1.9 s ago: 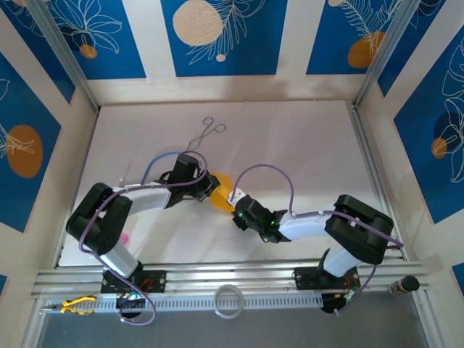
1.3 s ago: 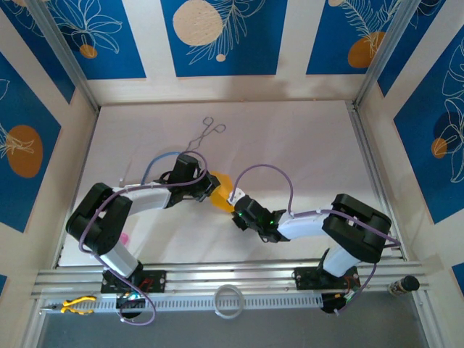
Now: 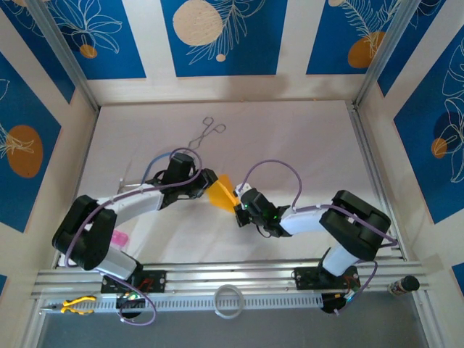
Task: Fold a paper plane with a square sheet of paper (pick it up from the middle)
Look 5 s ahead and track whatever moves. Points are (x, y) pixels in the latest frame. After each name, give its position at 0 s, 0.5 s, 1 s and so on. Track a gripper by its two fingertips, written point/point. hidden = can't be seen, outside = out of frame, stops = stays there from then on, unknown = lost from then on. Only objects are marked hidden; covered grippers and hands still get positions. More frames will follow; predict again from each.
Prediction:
robot's left gripper: (209, 185)/(216, 179) (209, 185)/(215, 179) (213, 185)/(215, 183) (220, 187)/(221, 186) (222, 189)/(223, 189) (223, 188)/(224, 188) (225, 188)/(226, 188) stops

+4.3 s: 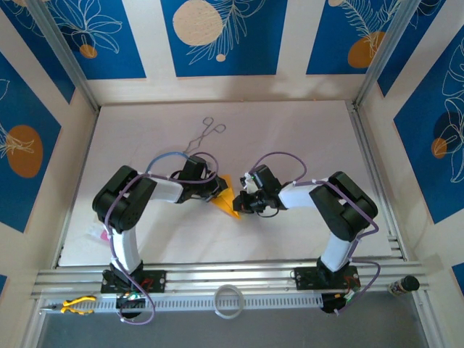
robot's right gripper: (233, 209)/(234, 209) (234, 208)/(237, 209) (234, 208)/(236, 208) (237, 213)/(237, 213) (236, 215)/(237, 215) (238, 218)/(239, 218) (239, 221)/(240, 221) (241, 221)/(242, 221) (239, 211)/(240, 211) (233, 213)/(233, 213) (239, 221)/(239, 221)

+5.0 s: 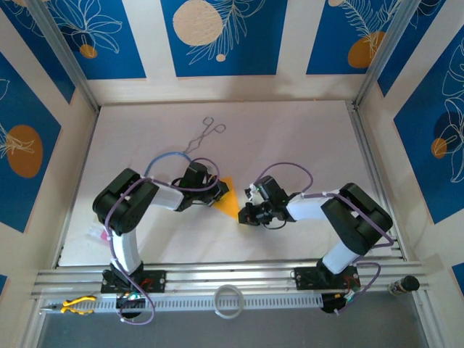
robot's left gripper: (228, 191)/(229, 191) (228, 191)/(229, 191) (228, 191)/(229, 191) (228, 191)/(229, 190) (230, 194)/(231, 193) (232, 201)/(234, 200) (232, 202)/(233, 201) (232, 201)/(234, 200) (234, 201)/(235, 201) (230, 196)/(231, 195) (222, 188)/(224, 187)
robot's right gripper: (239, 221)/(239, 221) (240, 217)/(240, 217) (233, 209)/(233, 210) (234, 211)/(235, 211) (237, 211)/(237, 211) (237, 211)/(237, 211) (238, 207)/(239, 207) stops

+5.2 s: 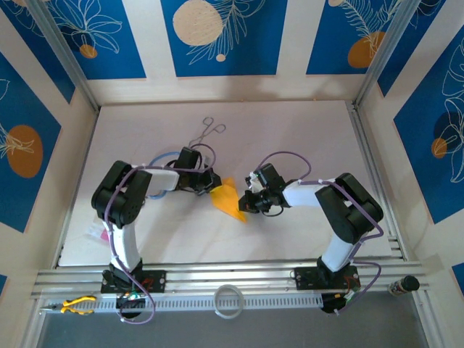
robot's left gripper: (220, 186)/(221, 185) (210, 178)/(212, 177) (216, 174)/(219, 173) (225, 189)/(226, 189) stops
robot's right gripper: (241, 209)/(241, 209) (242, 209)/(242, 209) (242, 209)/(242, 209) (243, 210)/(243, 210) (235, 201)/(235, 201) (231, 205)/(232, 205) (242, 216)/(243, 216) (249, 224)/(249, 224) (253, 226)/(254, 226) (250, 219)/(254, 220) (251, 223)/(257, 226)

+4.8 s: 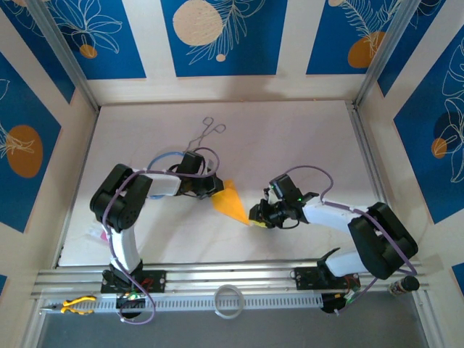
orange folded paper: (228, 201) (228, 201) (228, 201) (228, 201) (228, 201) (228, 201) (228, 201) (228, 201) (231, 199) (241, 191) (256, 178)
robot's left gripper: (222, 190)/(223, 189) (222, 190)/(223, 189) (222, 190)/(223, 189) (222, 190)/(223, 189) (222, 190)/(223, 189) (222, 190)/(223, 189) (222, 190)/(223, 189) (220, 187)/(224, 184) (217, 180)/(221, 178) (208, 169)/(213, 167) (192, 169)/(206, 165)
robot's right gripper: (250, 219)/(255, 221) (250, 221)/(255, 224) (248, 221)/(252, 224) (247, 221)/(251, 223) (244, 216)/(248, 219) (243, 214)/(246, 217) (243, 215)/(245, 217) (244, 216)/(245, 217) (247, 216)/(248, 216) (254, 211)/(255, 211) (265, 194)/(265, 194)

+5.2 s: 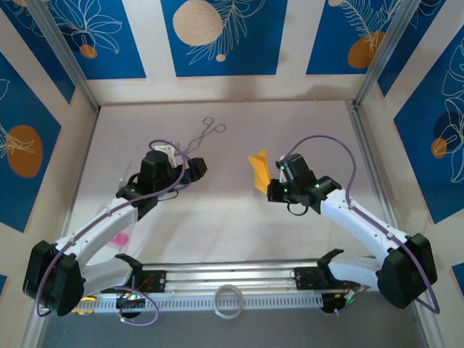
orange folded paper: (261, 173) (273, 168) (261, 178) (244, 185) (236, 194) (236, 194) (236, 194) (236, 194) (239, 196) (241, 198) (241, 199)
robot's left gripper: (186, 168)/(203, 163) (173, 169)/(195, 164) (167, 172)/(189, 166) (165, 173)/(187, 166) (174, 177)/(195, 171) (183, 179)/(200, 174) (195, 185)/(208, 179) (200, 184)/(211, 177) (210, 185)/(215, 182) (229, 187)/(232, 186) (233, 191)/(233, 190)
robot's right gripper: (271, 191)/(272, 191) (282, 187)/(282, 187) (271, 191)/(271, 191) (246, 205)/(248, 204) (238, 205)/(242, 202) (243, 197)/(246, 198) (240, 201)/(242, 201) (240, 204)/(241, 205) (242, 207)/(243, 208) (242, 210)/(242, 211) (244, 204)/(246, 206)

